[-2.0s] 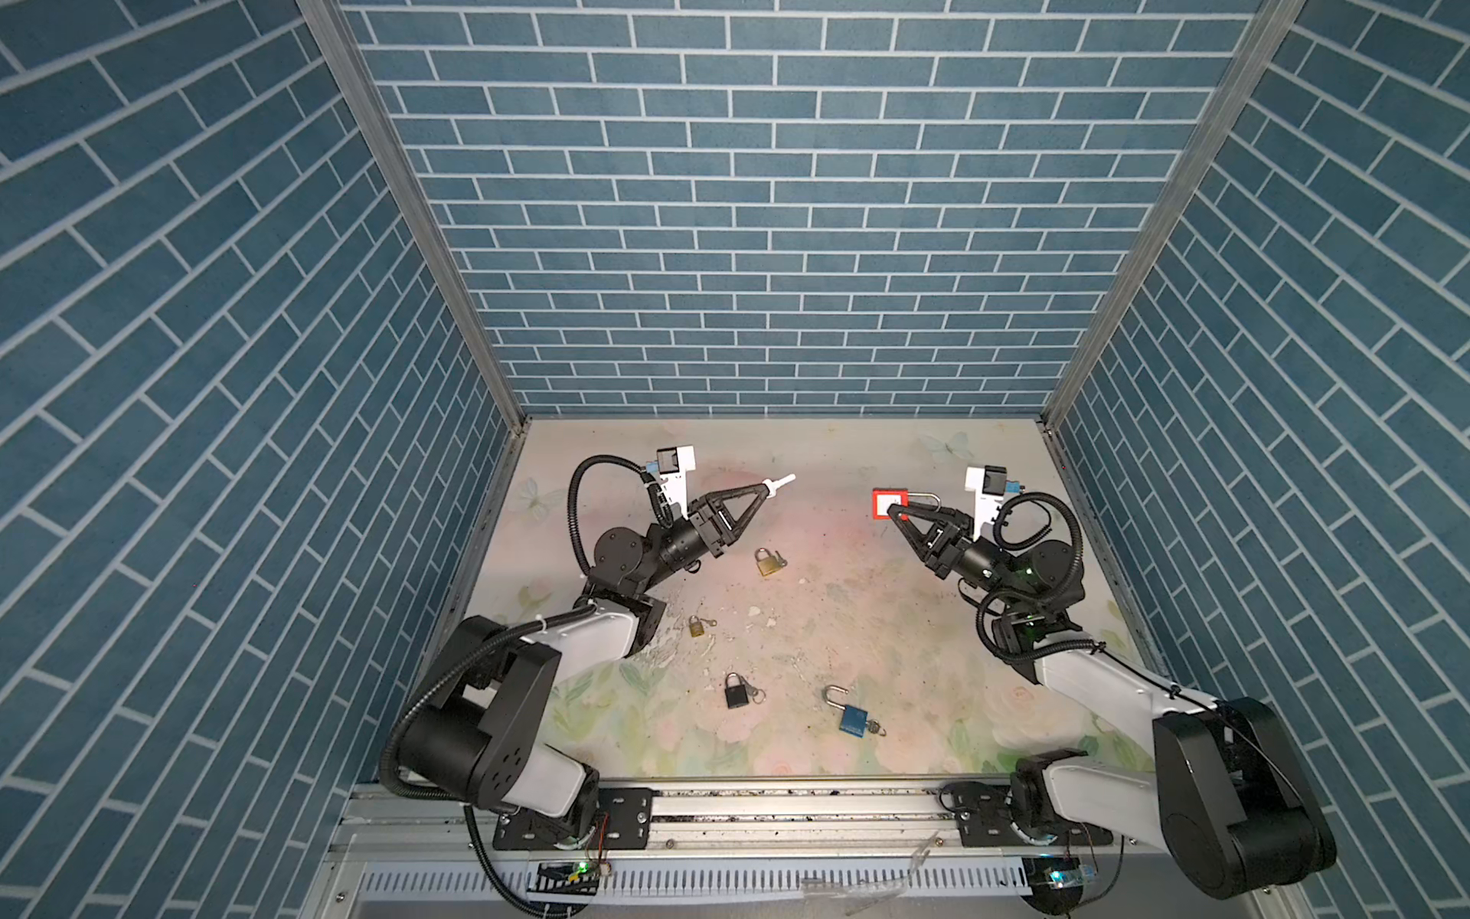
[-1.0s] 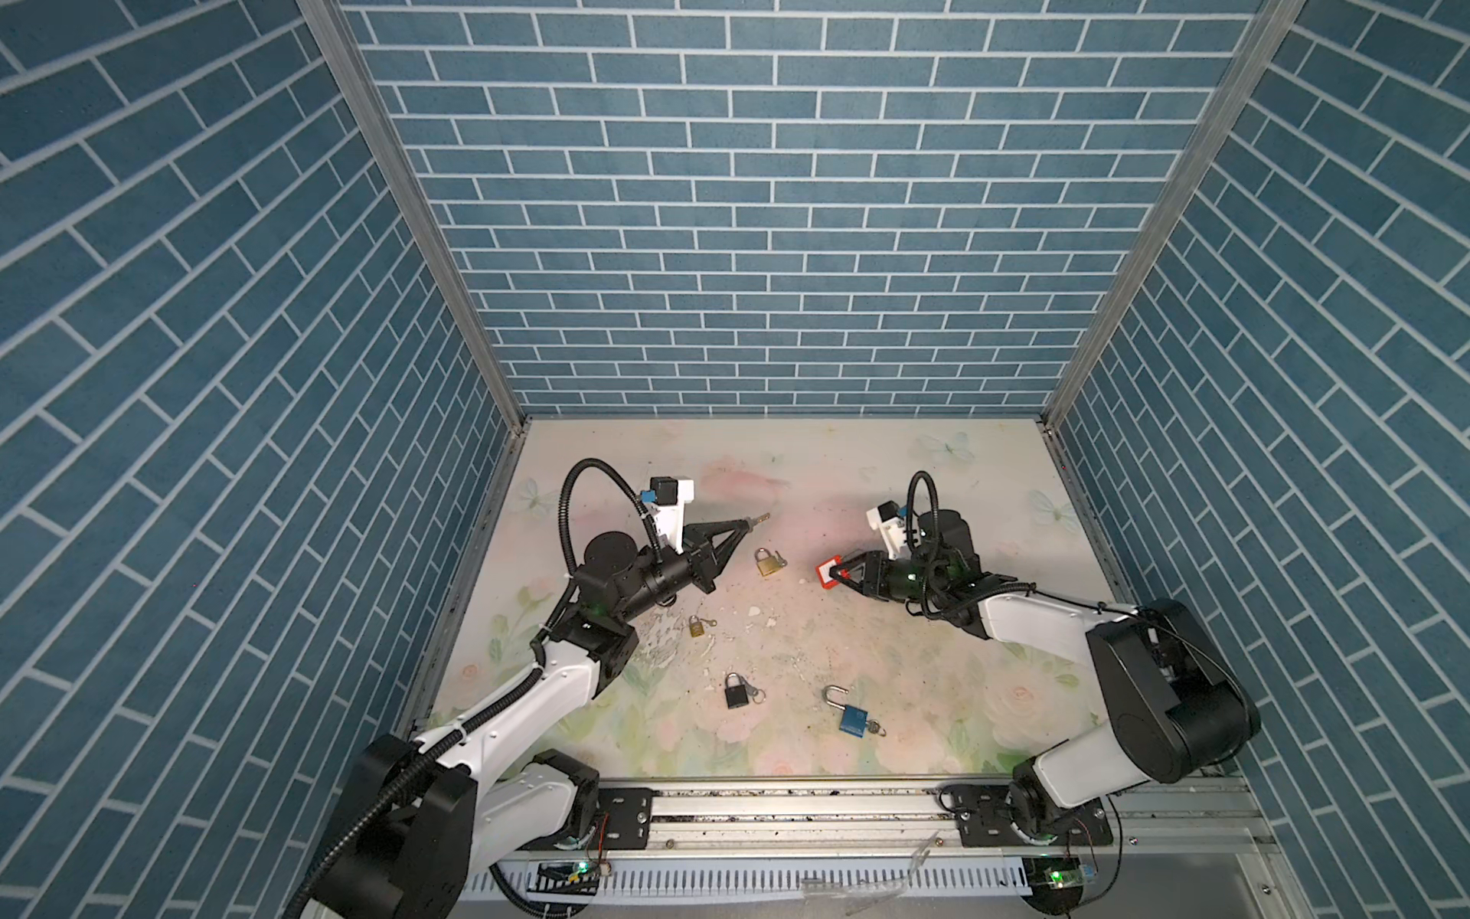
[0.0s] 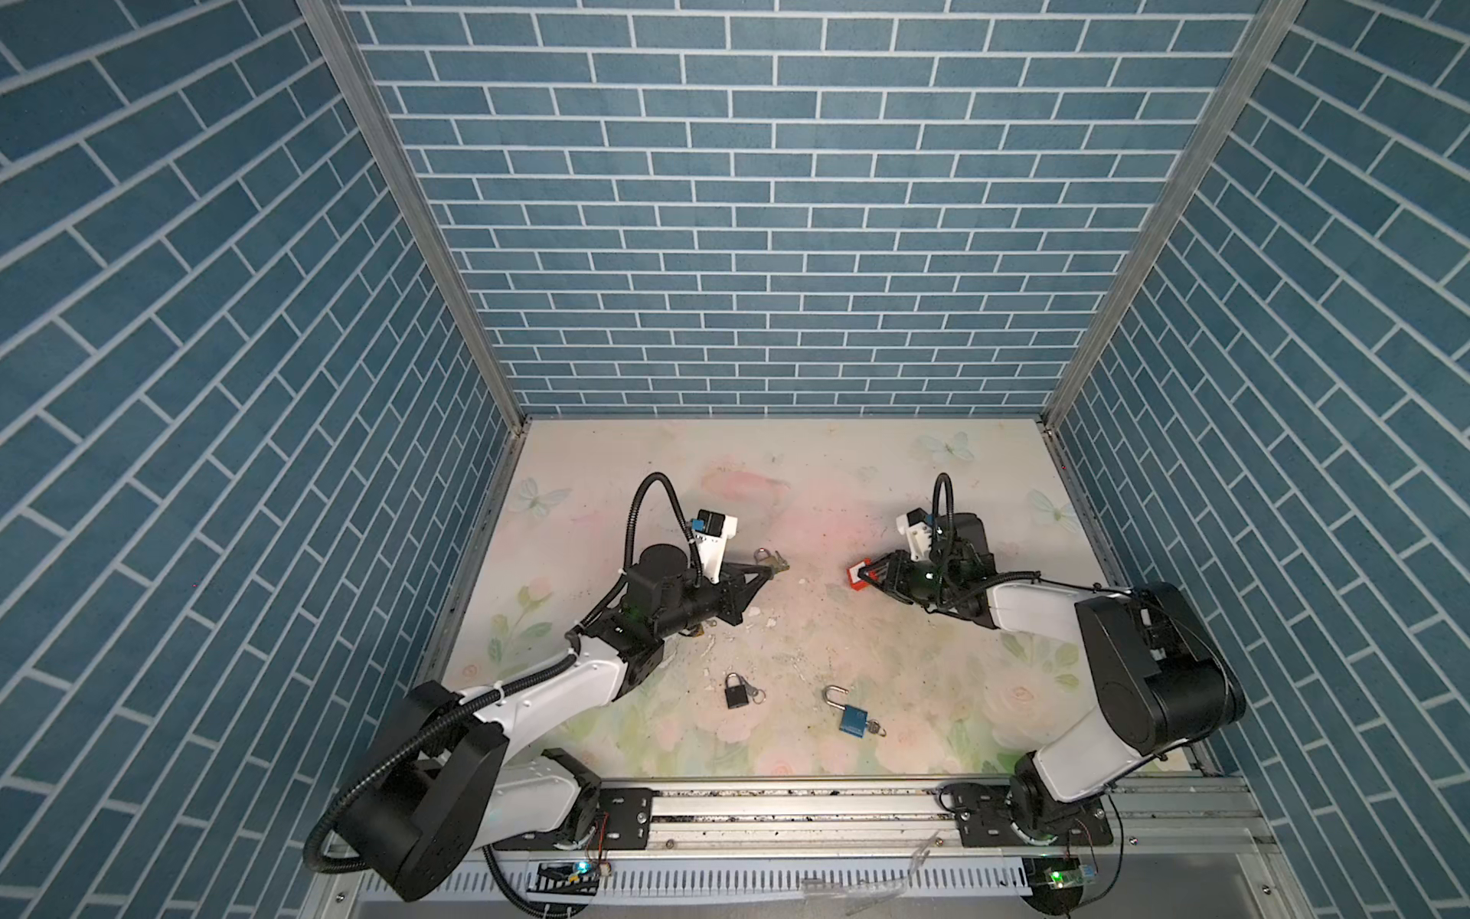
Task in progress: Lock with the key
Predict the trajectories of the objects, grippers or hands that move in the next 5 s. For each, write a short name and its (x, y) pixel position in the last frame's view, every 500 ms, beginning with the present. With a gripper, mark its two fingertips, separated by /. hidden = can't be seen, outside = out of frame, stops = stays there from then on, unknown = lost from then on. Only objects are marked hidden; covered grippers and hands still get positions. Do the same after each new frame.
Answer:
small silver key: (776, 570) (795, 571) (804, 576) (821, 586) (838, 601) (840, 594) (837, 593) (836, 593) (836, 593) (836, 593) hidden
robot's left gripper: (769, 571)/(771, 572) (791, 566)/(793, 566) (791, 570)/(792, 571) (820, 588)/(821, 589) (835, 597)/(837, 598) (836, 588)/(838, 588) (828, 582)/(833, 584) (811, 559)/(831, 567) (722, 455)/(772, 482) (684, 568)/(726, 571) (716, 631)/(761, 634)
robot's right gripper: (859, 574)/(865, 577) (857, 579)/(867, 584) (867, 566)/(884, 574) (881, 554)/(899, 562) (885, 559)/(902, 567) (888, 559)/(905, 567) (888, 560)/(905, 567) (886, 554)/(903, 561) (883, 555)/(903, 559) (834, 637)/(857, 627) (832, 696)/(858, 680)

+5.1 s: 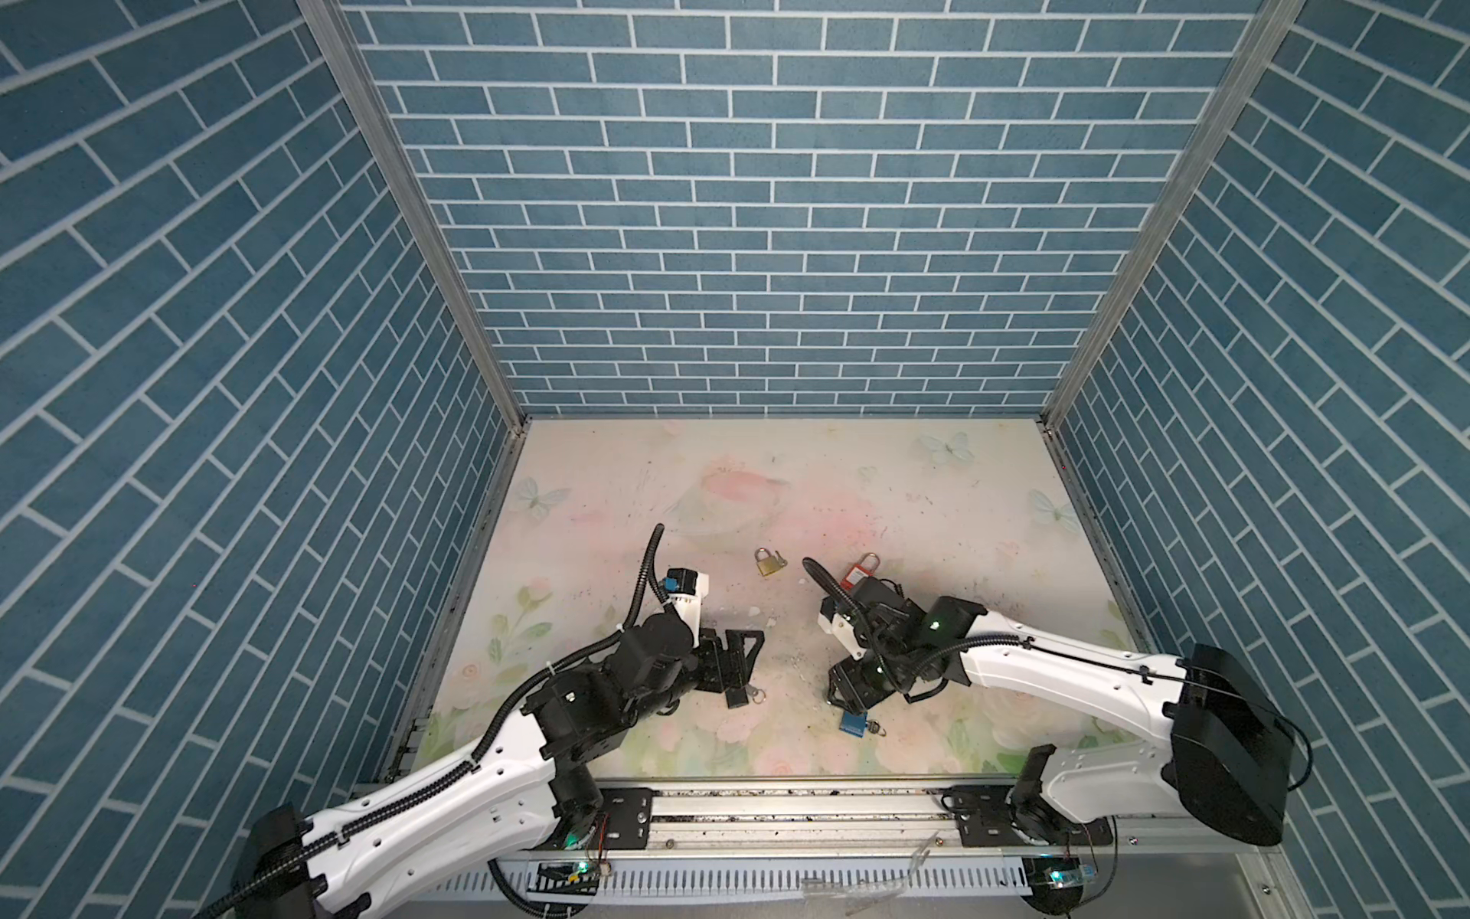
blue padlock with key: (852, 715) (852, 715) hidden hidden (834, 676) (829, 662) hidden hidden (829, 662) stops
robot's left gripper: (718, 634)/(763, 637) (718, 637)/(763, 638) (720, 636)/(765, 639) (716, 634)/(761, 636) (711, 618)/(758, 620) (727, 603)/(774, 611) (795, 665)/(838, 663) (815, 671)/(853, 664) (815, 667)/(849, 662) (818, 661)/(843, 658) (827, 658)/(837, 657)
robot's right gripper: (831, 700)/(857, 683) (829, 729)/(853, 706) (836, 747)/(859, 722) (836, 731)/(854, 719) (817, 669)/(842, 668) (821, 616)/(852, 619) (906, 612)/(934, 620) (896, 629)/(931, 634) (889, 628)/(922, 632) (898, 628)/(932, 633) (903, 627)/(937, 633)

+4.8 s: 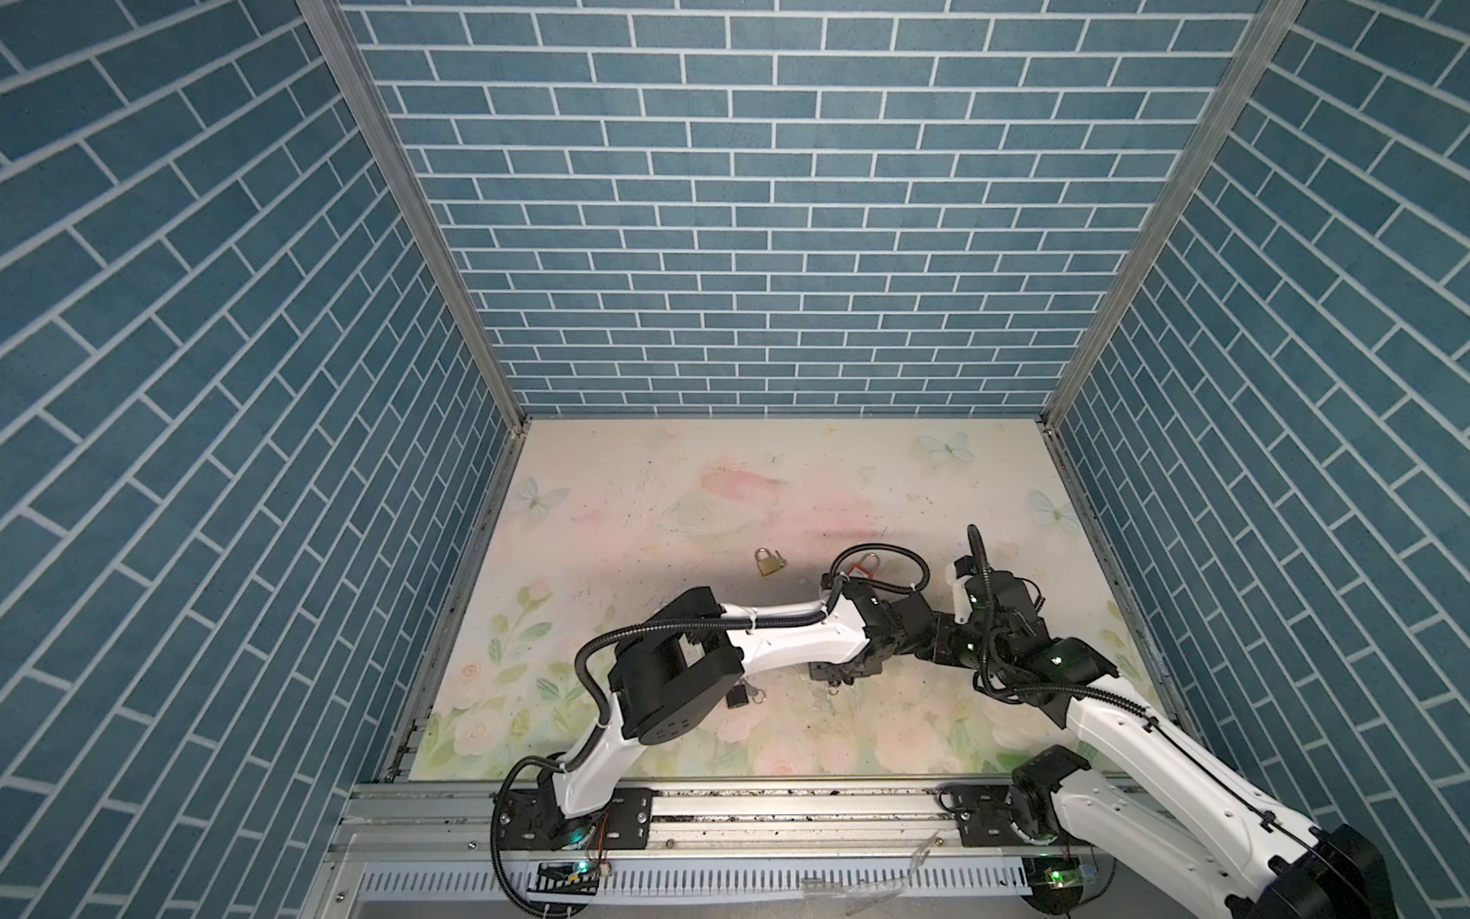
blue padlock with key: (829, 662) (829, 662) (829, 662) (829, 662) (829, 662) (829, 662) (829, 662) (829, 662) hidden (859, 589) (860, 592)
robot's left gripper: (819, 660)/(840, 659) (836, 652)/(840, 652) (832, 610)/(833, 611) (822, 571)/(850, 589) (816, 618)/(863, 613) (804, 653)/(846, 645) (807, 662)/(842, 657) (813, 665)/(834, 662) (819, 652)/(842, 652) (848, 575)/(863, 594) (841, 571)/(850, 595)
robot's right gripper: (903, 628)/(938, 633) (903, 603)/(937, 608) (909, 572)/(941, 577) (898, 584)/(929, 589) (911, 594)/(947, 597) (915, 591)/(952, 590) (914, 587)/(951, 586) (914, 585)/(951, 584) (924, 558)/(961, 561) (919, 534)/(943, 546) (895, 580)/(907, 598)

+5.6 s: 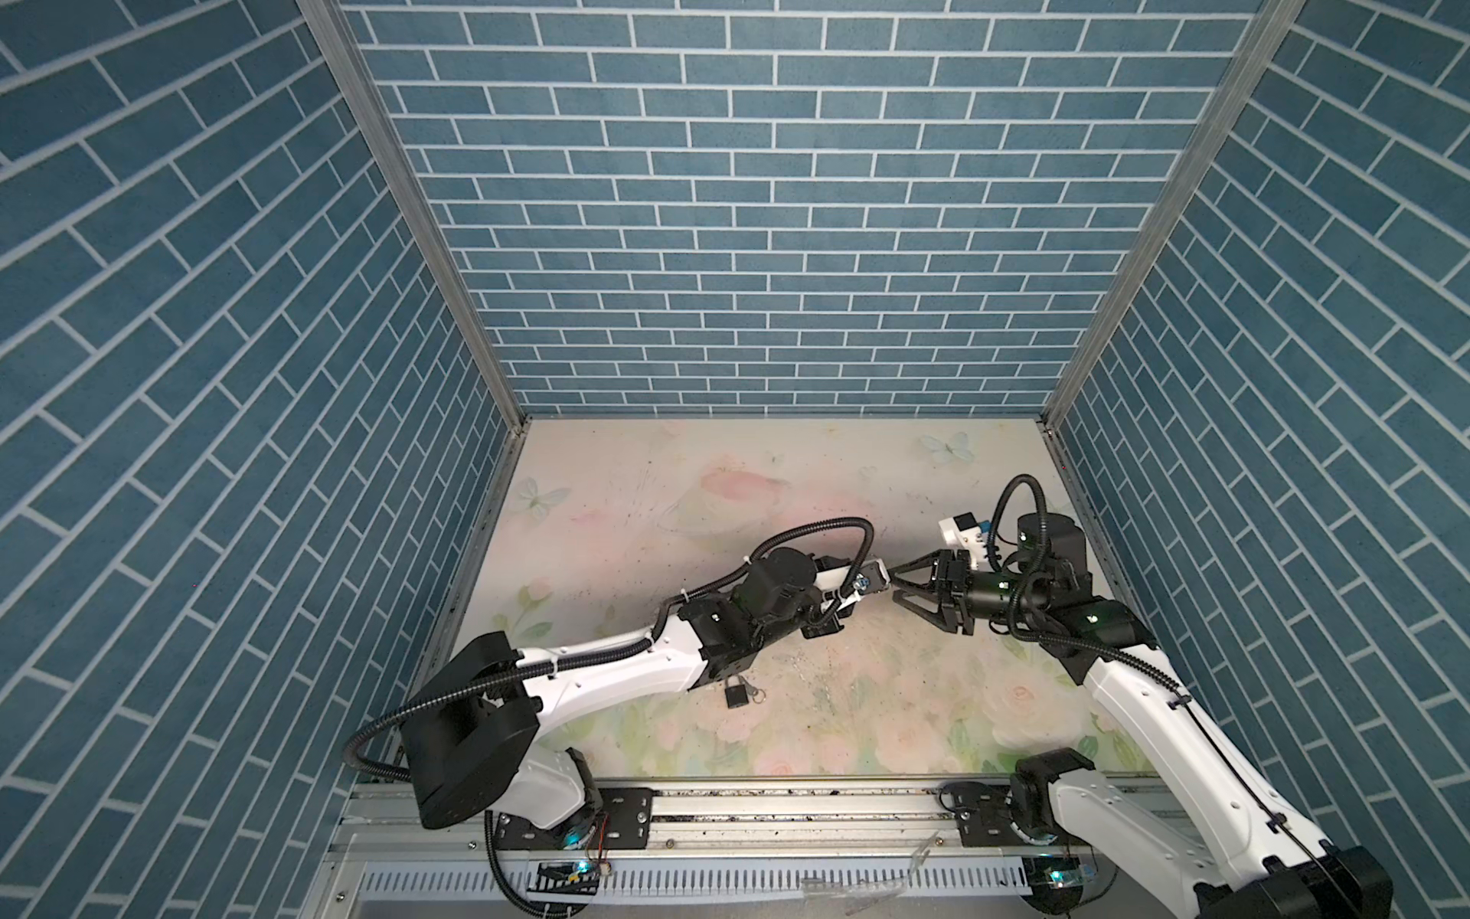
robot's left gripper: (849, 563)/(859, 587) (856, 569)/(866, 594) (864, 583)/(871, 608) (867, 584)/(873, 610) (865, 586)/(871, 612) (867, 585)/(873, 611) (857, 586)/(864, 611) (853, 586)/(861, 610) (844, 590)/(853, 613) stops
robot's right gripper: (886, 574)/(894, 594) (883, 578)/(888, 590) (886, 590)/(887, 591) (885, 594)/(886, 594) (879, 597)/(881, 596) (879, 597)/(879, 597) (866, 599)/(867, 599) (861, 599)/(863, 599) (851, 602)/(852, 602) stops

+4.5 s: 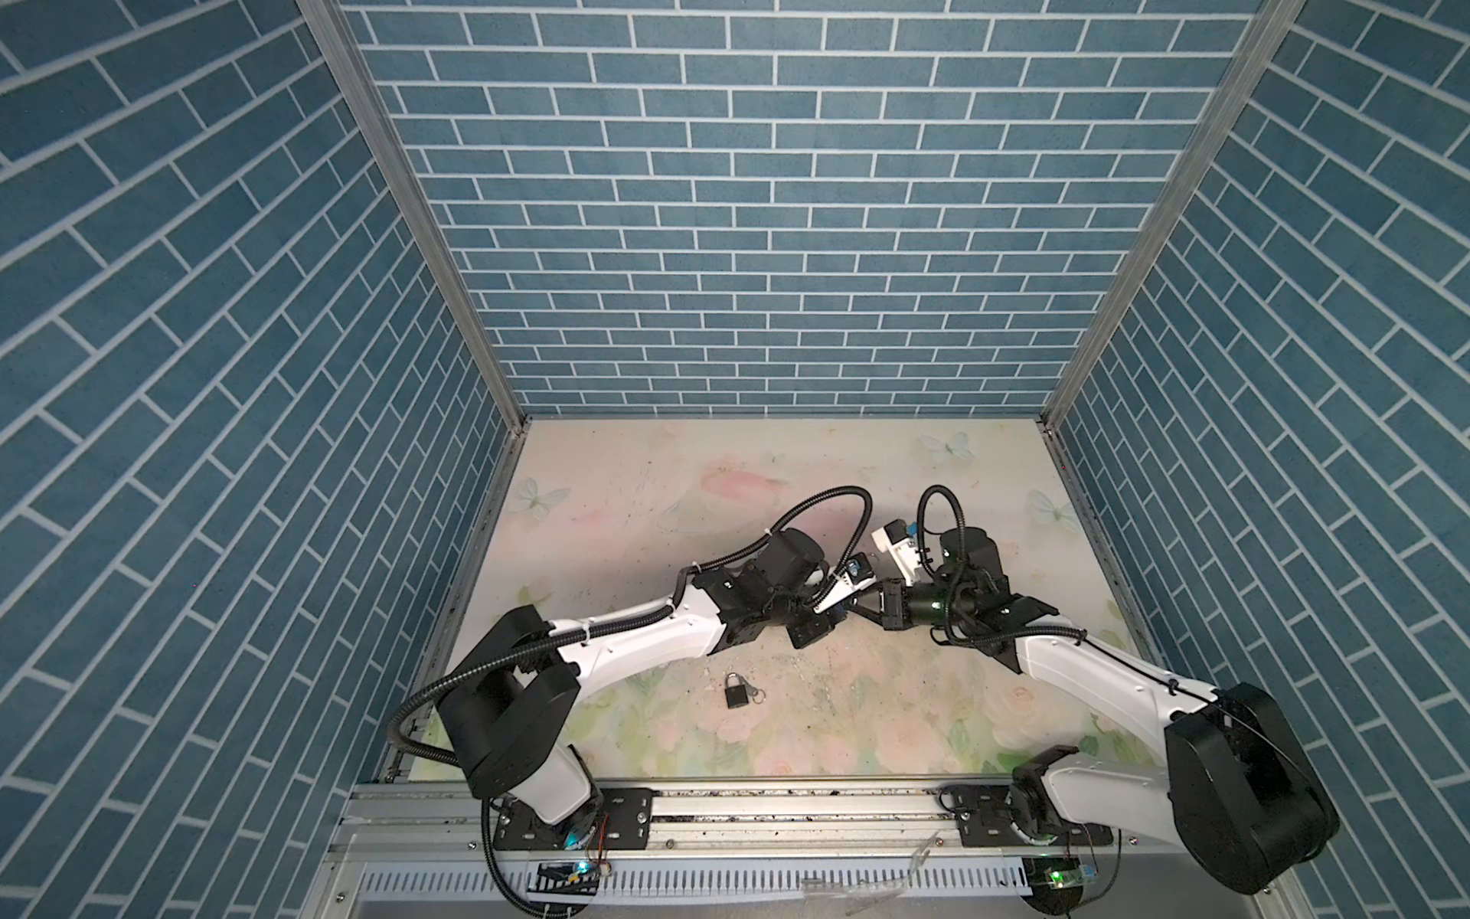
blue padlock with key: (845, 600) (845, 595) (884, 625) hidden hidden hidden hidden (850, 650) stops
robot's left gripper: (837, 593)/(847, 615) (839, 586)/(850, 608) (879, 590)/(895, 613) (875, 599)/(896, 610) (841, 630)/(862, 638) (845, 636)/(866, 644) (842, 635)/(875, 651) (706, 468)/(760, 475) (541, 554)/(590, 539) (579, 553)/(628, 551) (582, 538)/(630, 538)
robot's right gripper: (840, 606)/(842, 606) (842, 596)/(843, 595) (896, 539)/(918, 540) (932, 546)/(969, 560) (942, 549)/(981, 567) (940, 550)/(979, 568) (940, 550)/(979, 568) (975, 521)/(1024, 536) (1013, 553)/(1065, 572) (992, 546)/(1045, 557) (989, 538)/(1046, 549)

